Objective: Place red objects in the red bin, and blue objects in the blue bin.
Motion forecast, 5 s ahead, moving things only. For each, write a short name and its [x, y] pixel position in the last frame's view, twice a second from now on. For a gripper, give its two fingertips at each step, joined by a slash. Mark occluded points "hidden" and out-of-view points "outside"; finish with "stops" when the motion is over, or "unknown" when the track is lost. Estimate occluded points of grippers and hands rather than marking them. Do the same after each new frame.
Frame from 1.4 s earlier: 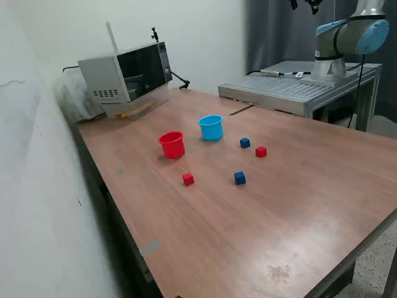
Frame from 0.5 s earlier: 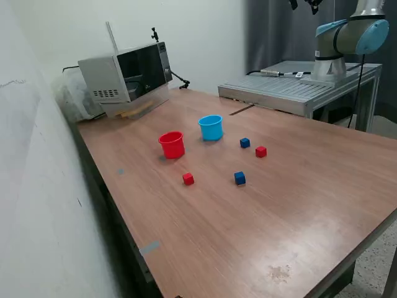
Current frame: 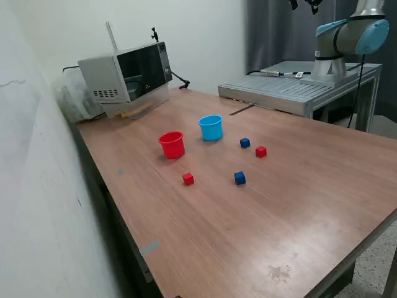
gripper: [295, 9]/[314, 13] [295, 9]/[314, 13] [295, 9]/[314, 13] [296, 10]/[315, 14] [285, 12]/[305, 17] [261, 14]/[281, 16] [236, 46]/[256, 50] [224, 96]/[242, 104] [212, 121]/[229, 131] [209, 139]/[226, 150] [201, 148]/[215, 161]

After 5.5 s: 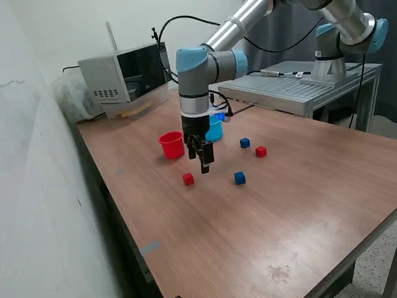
red cube: [188, 179] [188, 179] [188, 179] [188, 179] [188, 179] [188, 179] [189, 179] [189, 179] [186, 161] [176, 136] [166, 125]
gripper: [194, 159]/[206, 172] [189, 161]/[200, 175] [188, 165]/[199, 179] [187, 167]/[199, 181] [185, 169]/[197, 183] [184, 169]/[195, 183] [191, 180]/[191, 180] [191, 181]/[191, 181] [188, 163]/[188, 163] [177, 135]/[177, 135] [166, 124]/[166, 124]

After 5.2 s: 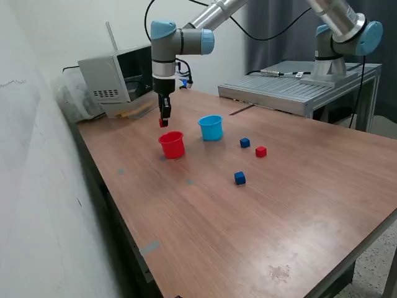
red cube: [163, 122] [170, 127] hidden hidden hidden hidden hidden hidden hidden hidden hidden
gripper: [165, 123]/[165, 123] [172, 128]/[172, 128] [172, 124]/[175, 131] [174, 117]/[179, 127] [209, 99]/[222, 104] [257, 96]/[282, 98] [273, 115]/[299, 120] [265, 134]/[287, 144] [259, 150]/[277, 164] [260, 159]/[277, 175] [251, 162]/[266, 179]

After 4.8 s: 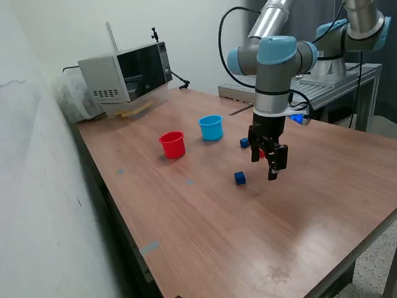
blue cube: [239, 178] [239, 178] [239, 178] [239, 178] [239, 178] [239, 178] [239, 178] [239, 178] [239, 178] [237, 168] [231, 144]
gripper: [257, 162]/[272, 178] [242, 161]/[254, 178] [237, 162]/[248, 179] [238, 166]/[249, 184] [237, 169]/[248, 187] [236, 169]/[247, 187] [235, 167]/[246, 185] [236, 165]/[247, 183] [242, 177]/[242, 177] [243, 177]/[243, 177] [240, 153]/[240, 153]

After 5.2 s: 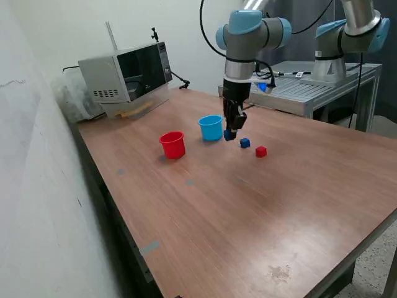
blue cube: [229, 135] [216, 114] [212, 108] [210, 108] hidden hidden hidden hidden hidden hidden hidden
gripper: [232, 136]/[232, 136] [217, 113]/[217, 113] [214, 108]/[214, 108] [212, 107]/[212, 107] [212, 108]/[212, 108] [211, 100]/[212, 112] [228, 99]/[232, 111] [252, 96]/[262, 108] [254, 103]/[266, 116] [259, 118]/[278, 127] [272, 124]/[295, 131]

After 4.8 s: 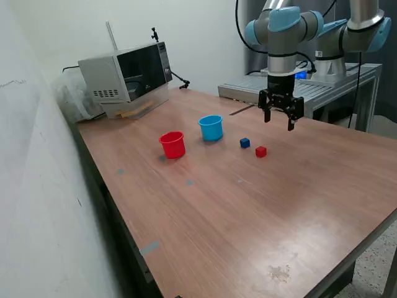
red cube: [261, 151] [261, 151] [261, 151] [261, 151] [261, 151] [261, 151] [261, 151] [261, 151] [261, 152] [259, 145] [234, 128]
gripper: [269, 122]/[291, 129] [267, 130]/[290, 137] [262, 139]/[283, 147] [259, 140]/[280, 148] [257, 142]/[277, 150] [254, 144]/[273, 153] [254, 145]/[274, 153] [254, 145]/[274, 154] [264, 153]/[264, 153] [263, 148]/[263, 148] [237, 127]/[237, 127]

